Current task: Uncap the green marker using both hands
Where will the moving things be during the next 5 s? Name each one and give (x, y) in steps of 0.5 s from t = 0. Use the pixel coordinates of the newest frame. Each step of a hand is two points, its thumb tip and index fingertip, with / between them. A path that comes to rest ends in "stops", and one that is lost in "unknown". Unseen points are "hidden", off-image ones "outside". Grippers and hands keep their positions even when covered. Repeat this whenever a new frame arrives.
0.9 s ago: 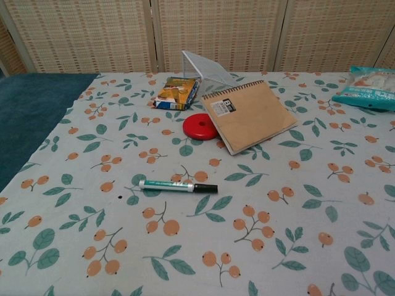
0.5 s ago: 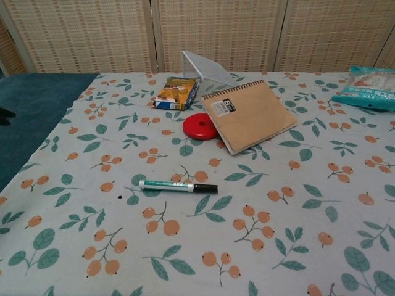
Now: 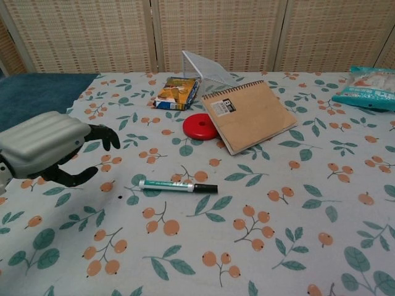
green marker: (170, 186) (170, 186) (170, 186) (170, 185) (177, 178) (197, 173) (208, 172) stops
black marker cap: (206, 189) (206, 189) (206, 189) (206, 186) (214, 176) (237, 169) (250, 169) (252, 168) stops
left robot hand: (96, 170)/(108, 149) (128, 183)/(137, 165) (149, 192)/(154, 177) (154, 191)/(153, 179) (161, 186)/(155, 175) (180, 181)/(173, 169) (191, 181)/(183, 170) stops
right robot hand: outside outside outside outside outside (293, 180)/(280, 146) (267, 181)/(262, 157) (258, 177)/(257, 160) (257, 177)/(258, 162) (257, 178)/(258, 163) (256, 177)/(254, 160)

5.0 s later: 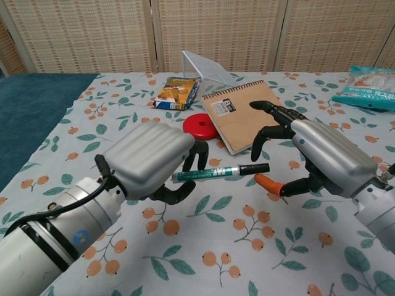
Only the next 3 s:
green marker: (210, 174) (211, 176) (212, 170) (196, 165) (176, 178) (161, 190) (161, 187)
black marker cap: (254, 169) (255, 172) (256, 168) (273, 164) (278, 178) (275, 193) (271, 191)
left robot hand: (193, 183)/(185, 172) (194, 184)/(185, 173) (194, 179)/(186, 168) (179, 174)/(171, 163) (158, 186)/(152, 175) (142, 190)/(143, 173) (138, 177)/(149, 149)
right robot hand: (256, 177)/(254, 160) (254, 179)/(257, 165) (256, 175)/(259, 162) (272, 170)/(276, 158) (281, 185)/(279, 167) (294, 193)/(282, 156) (310, 179)/(293, 121)

